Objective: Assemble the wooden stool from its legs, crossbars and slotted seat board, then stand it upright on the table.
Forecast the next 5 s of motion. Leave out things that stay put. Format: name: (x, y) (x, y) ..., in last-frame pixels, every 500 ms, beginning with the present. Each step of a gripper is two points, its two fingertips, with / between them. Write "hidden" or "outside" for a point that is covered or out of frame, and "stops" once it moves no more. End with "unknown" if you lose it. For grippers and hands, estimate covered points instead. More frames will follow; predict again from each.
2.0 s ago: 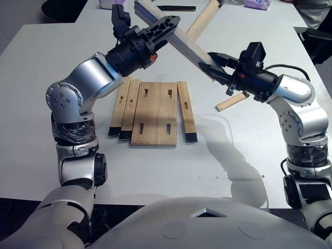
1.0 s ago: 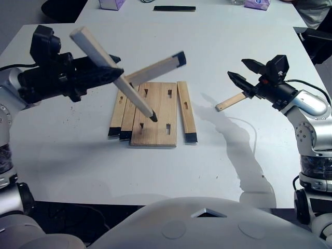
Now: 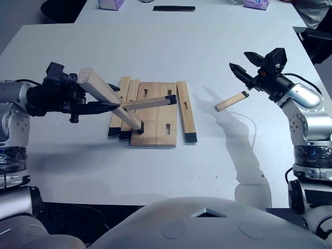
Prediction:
slotted wooden seat board: (156, 114) (156, 114) (163, 114) (166, 112) stops
wooden leg with black tip: (112, 102) (112, 103) (128, 113) stops
short wooden crossbar: (148, 103) (148, 105) (162, 115) (164, 113) (164, 115) stops
wooden leg with black tip: (120, 106) (120, 106) (120, 106) (120, 106) (120, 106) (119, 102) (115, 101) (108, 98) (101, 32) hidden (178, 0)
left gripper: (120, 105)/(120, 89) (120, 107)/(120, 91) (136, 120)/(136, 104) (138, 119)/(138, 103) (126, 128)/(120, 110) (123, 119)/(111, 110) (117, 117)/(104, 111) (108, 115)/(96, 109) (97, 56)/(85, 53) outside (153, 21)/(147, 4)
right gripper: (229, 63)/(244, 53) (229, 64)/(243, 53) (219, 67)/(232, 57) (219, 66)/(233, 56) (232, 65)/(248, 57) (238, 54)/(255, 48) (235, 58)/(252, 55) (231, 66)/(247, 65) (237, 52)/(254, 53) outside outside

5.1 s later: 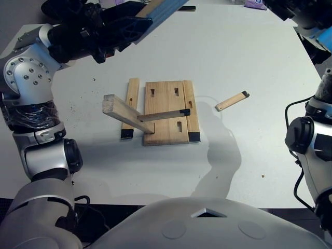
wooden leg with black tip: (129, 114) (129, 114) (129, 114) (129, 114) (129, 114) (129, 114) (129, 114) (118, 114) (121, 116) (130, 117) (133, 107)
short wooden crossbar: (164, 115) (164, 115) (164, 115) (164, 115) (164, 115) (164, 115) (164, 115) (155, 119) (158, 120) (166, 118) (168, 109)
wooden leg with black tip: (178, 0) (182, 11) (183, 11) (187, 23) (199, 59) (208, 88) (205, 95) (209, 110) (209, 108) (208, 106) (205, 99)
left gripper: (153, 21)/(147, 4) (156, 38)/(152, 22) (156, 35)/(154, 22) (174, 70)/(161, 50) (121, 48)/(116, 43) (80, 30)/(81, 37) (86, 28)/(85, 36) (86, 45)/(87, 52) (90, 58)/(86, 64) (103, 77)/(97, 85) (107, 85)/(108, 91)
right gripper: outside outside outside outside outside (200, 79)/(202, 67) (196, 90)/(198, 76) (204, 114)/(204, 98) (203, 113)/(202, 96) (201, 111)/(199, 95) (196, 105)/(195, 89)

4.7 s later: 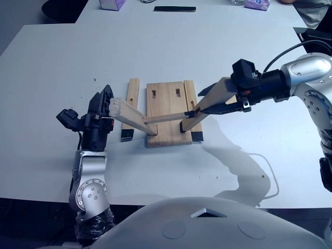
slotted wooden seat board: (167, 114) (168, 104) (167, 103) (167, 103) (167, 101) (169, 100) (169, 101) (169, 102) (173, 100) (174, 100) (176, 100)
wooden leg with black tip: (133, 117) (133, 100) (134, 100) (133, 99) (129, 95) (132, 93) (134, 93) (136, 93) (142, 88) (143, 87) (148, 89)
short wooden crossbar: (169, 117) (167, 103) (168, 102) (167, 101) (164, 98) (165, 98) (166, 98) (168, 98) (172, 96) (172, 96) (177, 96)
wooden leg with black tip: (208, 105) (202, 94) (201, 94) (200, 93) (195, 89) (197, 90) (198, 91) (198, 91) (201, 90) (201, 91) (206, 91)
wooden leg with black tip: (193, 110) (193, 110) (193, 110) (193, 110) (192, 110) (194, 110) (198, 111) (201, 111) (200, 111) (201, 111) (204, 111)
left gripper: (109, 85)/(101, 93) (106, 85)/(113, 89) (120, 68)/(118, 72) (168, 17)/(137, 18) (176, 83)/(170, 88) (80, 61)/(79, 66) (76, 61)/(75, 66) (104, 70)/(103, 74) (129, 83)/(130, 87) (116, 81)/(116, 85) (127, 79)/(128, 83)
right gripper: (200, 111)/(198, 95) (193, 101)/(193, 85) (191, 101)/(190, 85) (189, 100)/(189, 85) (182, 97)/(185, 83) (185, 96)/(188, 82) (186, 97)/(188, 83) (187, 98)/(188, 84) (193, 92)/(195, 75) (203, 76)/(208, 51) (209, 80)/(213, 63)

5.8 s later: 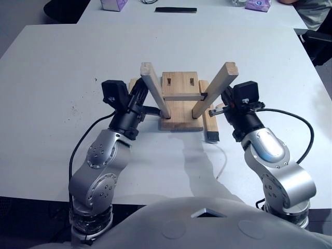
slotted wooden seat board: (181, 101) (179, 101) (178, 101) (176, 101) (175, 104) (165, 103) (166, 106) (172, 109) (175, 109) (176, 111) (177, 111)
wooden leg with black tip: (156, 91) (151, 91) (145, 90) (145, 89) (134, 88) (125, 67) (123, 74) (134, 71) (148, 60) (151, 59) (170, 57)
short wooden crossbar: (184, 96) (181, 98) (177, 99) (174, 98) (164, 102) (138, 87) (140, 94) (145, 93) (146, 84) (146, 82) (157, 75)
wooden leg with black tip: (215, 91) (212, 91) (209, 92) (204, 95) (191, 102) (146, 99) (153, 107) (151, 108) (137, 100) (132, 96) (137, 81)
wooden leg with black tip: (131, 108) (131, 108) (131, 108) (131, 108) (131, 108) (124, 108) (121, 108) stops
wooden leg with black tip: (209, 110) (208, 110) (208, 110) (206, 110) (207, 110) (211, 116) (214, 115) (217, 122) (219, 129) stops
short wooden crossbar: (232, 101) (232, 101) (232, 101) (232, 101) (232, 101) (248, 117) (251, 121) stops
left gripper: (146, 77)/(147, 81) (154, 47)/(154, 52) (163, 17)/(160, 23) (71, 2)/(70, 7) (167, 121)/(165, 123) (144, 105)/(144, 108) (151, 119)/(150, 121) (151, 119)/(150, 122) (131, 95)/(131, 98) (129, 101)/(128, 103) (159, 122)/(158, 124)
right gripper: (219, 85)/(222, 82) (203, 62)/(205, 59) (187, 39)/(189, 36) (238, 12)/(239, 9) (180, 110)/(180, 108) (171, 103)/(171, 101) (183, 94)/(184, 92) (194, 101)/(195, 99) (199, 97)/(200, 95) (198, 85)/(198, 83) (196, 103)/(197, 101)

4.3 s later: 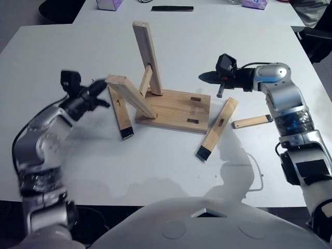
wooden leg with black tip: (149, 59) (155, 59) (193, 54) (191, 52) stops
short wooden crossbar: (145, 82) (148, 82) (170, 64) (168, 60) stops
wooden leg with black tip: (132, 96) (132, 95) (145, 59) (143, 53) stops
wooden leg with black tip: (218, 129) (219, 131) (221, 132) stops
short wooden crossbar: (252, 122) (253, 122) (253, 122) (253, 122) (253, 122) (253, 122) (253, 122) (253, 122) (258, 122) (262, 123) (262, 123)
left gripper: (107, 80)/(106, 84) (162, 131)/(161, 133) (154, 109)/(154, 111) (146, 103)/(146, 105) (134, 76)/(134, 79) (137, 81)/(137, 85) (141, 83)/(141, 87) (144, 85)/(144, 88) (145, 87)/(145, 90) (142, 87)/(143, 91) (141, 87)/(141, 90)
right gripper: (199, 78)/(199, 76) (196, 97)/(197, 95) (196, 113)/(197, 110) (196, 103)/(197, 101) (239, 107)/(245, 102) (233, 122)/(244, 111) (233, 127)/(241, 114) (233, 131)/(238, 117) (243, 136)/(246, 122) (251, 128)/(257, 115) (250, 114)/(261, 104)

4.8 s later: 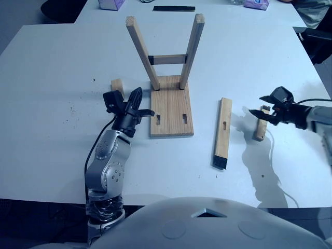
short wooden crossbar: (262, 123) (262, 123) (262, 123) (275, 106) (238, 27) (199, 35) (192, 63) (190, 74) (181, 76) (127, 81) (103, 88)
left gripper: (141, 87)/(141, 90) (141, 86)/(141, 89) (141, 85)/(142, 88) (139, 82)/(140, 86) (127, 32)/(124, 39) (147, 18)/(144, 26) (181, 45)/(172, 49) (180, 49)/(173, 47) (172, 54)/(167, 50) (124, 68)/(119, 62) (105, 81)/(99, 74)
right gripper: (249, 110)/(259, 98) (250, 120)/(264, 113) (252, 129)/(268, 128) (268, 118)/(280, 120) (238, 42)/(246, 41) (214, 64)/(218, 56) (209, 90)/(211, 81) (210, 98)/(211, 90) (209, 96)/(209, 87) (210, 93)/(212, 84) (209, 90)/(214, 81)

